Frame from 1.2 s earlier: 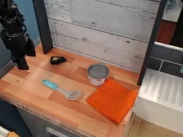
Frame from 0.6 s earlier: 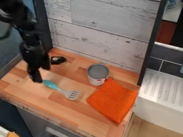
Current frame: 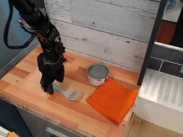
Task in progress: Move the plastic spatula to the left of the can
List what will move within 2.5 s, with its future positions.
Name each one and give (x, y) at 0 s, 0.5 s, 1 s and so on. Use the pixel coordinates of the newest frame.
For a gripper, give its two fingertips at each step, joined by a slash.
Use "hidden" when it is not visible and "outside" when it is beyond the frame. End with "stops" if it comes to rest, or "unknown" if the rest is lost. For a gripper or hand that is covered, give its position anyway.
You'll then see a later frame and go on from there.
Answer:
grey spatula with teal handle: (62, 90) (63, 85) (53, 90) (48, 72) (49, 63) (59, 69)
black robot gripper: (51, 94)/(61, 82) (53, 86)/(58, 79) (42, 90)/(47, 85) (37, 76)/(40, 70) (39, 69)/(39, 64) (49, 75)/(49, 69)

